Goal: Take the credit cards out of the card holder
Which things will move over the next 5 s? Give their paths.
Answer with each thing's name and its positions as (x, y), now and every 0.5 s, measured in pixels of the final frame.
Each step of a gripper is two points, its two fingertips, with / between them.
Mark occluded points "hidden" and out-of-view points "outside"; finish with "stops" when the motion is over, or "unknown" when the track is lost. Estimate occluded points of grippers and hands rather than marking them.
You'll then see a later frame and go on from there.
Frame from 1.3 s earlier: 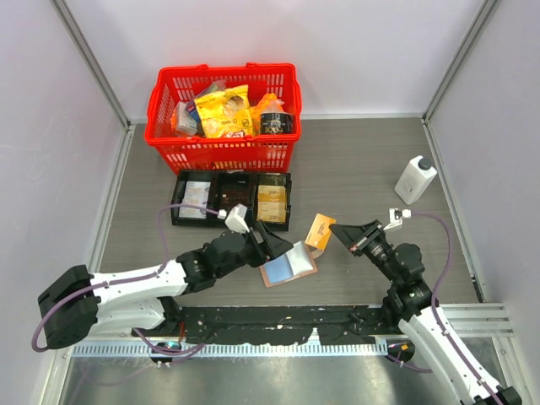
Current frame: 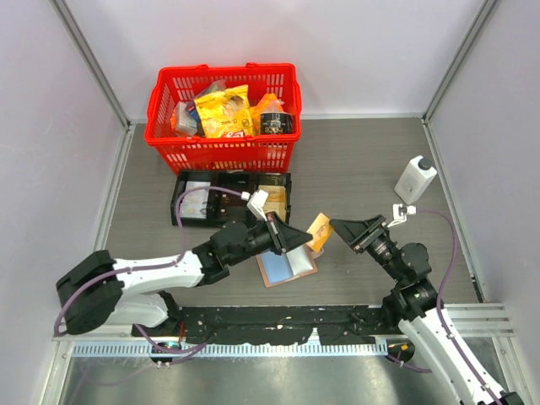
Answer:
orange credit card: (319, 232) (304, 245) (304, 255) (304, 253) (300, 245) (291, 215) (272, 201) stops
robot's left gripper: (311, 234)/(311, 234) (292, 248)/(292, 248) (293, 256)/(293, 256) (293, 253)/(293, 253) (287, 241)/(288, 242) (195, 198)/(225, 196) (154, 208)/(187, 199) (150, 210)/(179, 197) (141, 211)/(172, 198) (120, 229)/(148, 216) (117, 232)/(146, 216)
robot's right gripper: (330, 221)/(332, 224) (313, 236)/(318, 230) (313, 243)/(313, 237) (311, 243)/(312, 237) (310, 239)/(310, 239) (303, 209)/(303, 209) (271, 200)/(271, 200) (276, 196)/(287, 198) (350, 169)/(374, 176) (419, 195)/(444, 206) (417, 199)/(443, 209)

